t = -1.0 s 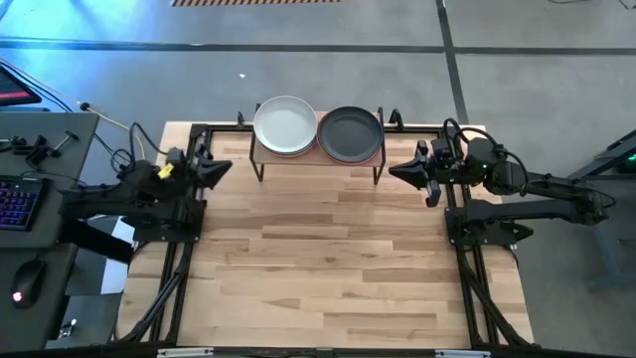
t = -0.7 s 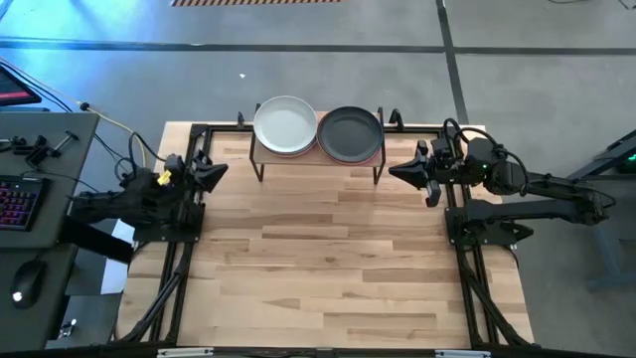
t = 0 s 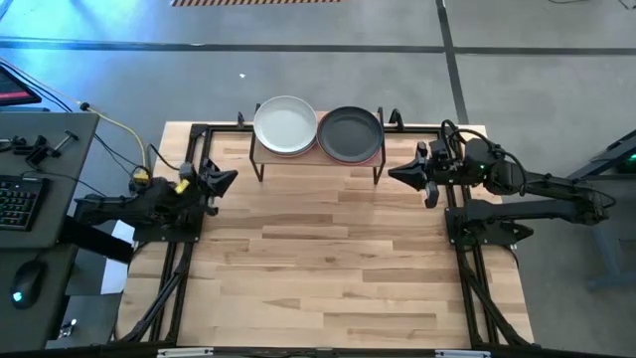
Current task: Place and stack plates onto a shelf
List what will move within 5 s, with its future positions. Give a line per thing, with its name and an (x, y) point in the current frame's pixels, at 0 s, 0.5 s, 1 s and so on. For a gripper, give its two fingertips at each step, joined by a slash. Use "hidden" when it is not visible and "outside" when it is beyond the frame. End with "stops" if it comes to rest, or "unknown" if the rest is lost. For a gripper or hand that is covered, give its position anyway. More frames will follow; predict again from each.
robot's left gripper: (237, 172)/(237, 172) (250, 186)/(250, 186) (250, 187)/(250, 187) (250, 187)/(250, 187) (250, 186)/(250, 186) (250, 186)/(250, 186) (250, 186)/(250, 186) (249, 186)/(249, 186) (249, 186)/(249, 186) (249, 186)/(249, 186) (251, 206)/(251, 206)
robot's right gripper: (389, 173)/(389, 173) (397, 180)/(397, 180) (428, 177)/(428, 177) (411, 189)/(411, 189) (408, 194)/(408, 194) (403, 207)/(403, 207) (398, 200)/(398, 200) stops

